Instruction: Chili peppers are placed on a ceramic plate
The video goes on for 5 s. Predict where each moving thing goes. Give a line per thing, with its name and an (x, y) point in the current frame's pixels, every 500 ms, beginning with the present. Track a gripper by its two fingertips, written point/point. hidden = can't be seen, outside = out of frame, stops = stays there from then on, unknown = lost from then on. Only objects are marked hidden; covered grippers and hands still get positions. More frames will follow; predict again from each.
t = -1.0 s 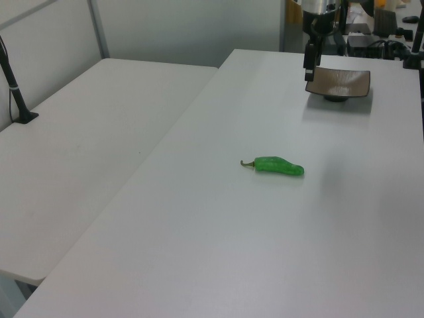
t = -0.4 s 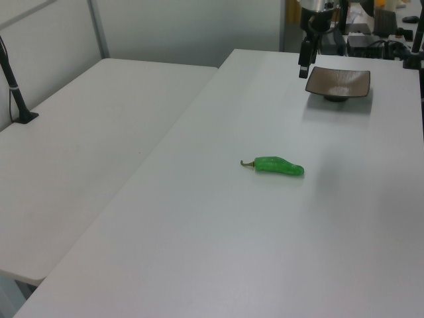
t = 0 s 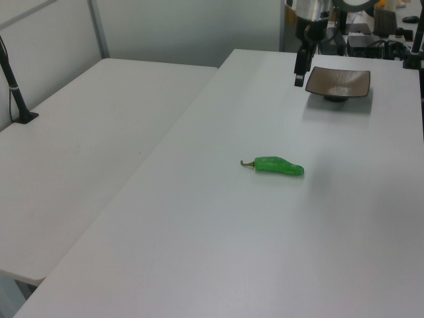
green chili pepper: (276, 166) (276, 166) (276, 166) (276, 166) (275, 165) (277, 156) (289, 122) (299, 97) (323, 71) (330, 71) (330, 82)
gripper: (306, 72)/(299, 86) (296, 90)/(290, 105) (283, 121)/(275, 136) (275, 149)/(266, 164) (278, 162)/(271, 175) (273, 159)/(270, 165) (289, 123)/(288, 128) (299, 97)/(299, 102) (323, 73)/(323, 78) (330, 72)/(330, 77) (330, 76)/(329, 82)

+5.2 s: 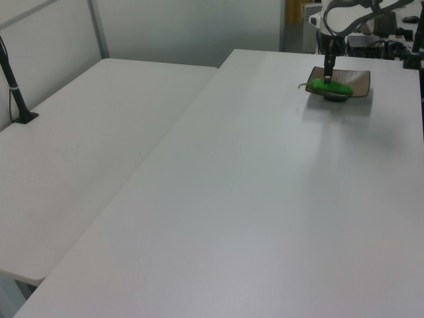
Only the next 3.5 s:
gripper: (330, 73)/(329, 83) (331, 63)/(326, 77) (323, 62)/(315, 74) (309, 68)/(299, 80) (307, 74)/(299, 86) stops

